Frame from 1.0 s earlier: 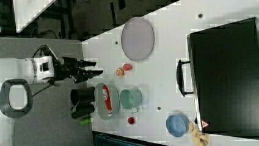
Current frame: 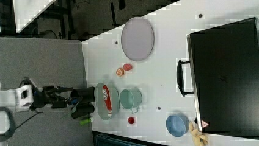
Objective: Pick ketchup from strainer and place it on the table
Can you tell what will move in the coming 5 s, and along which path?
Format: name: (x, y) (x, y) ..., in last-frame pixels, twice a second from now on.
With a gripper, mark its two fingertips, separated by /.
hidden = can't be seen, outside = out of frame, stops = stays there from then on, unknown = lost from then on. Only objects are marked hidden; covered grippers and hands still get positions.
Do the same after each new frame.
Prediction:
red ketchup bottle: (107, 100) (107, 100) (107, 100) (107, 100) (107, 100) (102, 100) (92, 102) (83, 104) (91, 91) (100, 78) (114, 72)
black robot gripper: (73, 89)/(78, 101) (76, 96)/(79, 102) (81, 100)/(84, 101) (92, 100)/(94, 100) (102, 99)/(105, 100) (103, 100)/(106, 101) (94, 102)/(97, 102) (86, 104)/(89, 104) (94, 91)/(97, 91) (103, 78)/(107, 78) (118, 72)/(121, 72)

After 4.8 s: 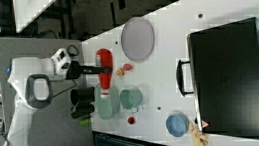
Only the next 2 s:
red ketchup bottle: (105, 71) (128, 74) (146, 78) (150, 82) (154, 86)
black robot gripper: (109, 70)/(112, 70) (132, 75)/(135, 75) (150, 79)/(153, 79) (152, 80)/(155, 81) (154, 82)/(157, 83)

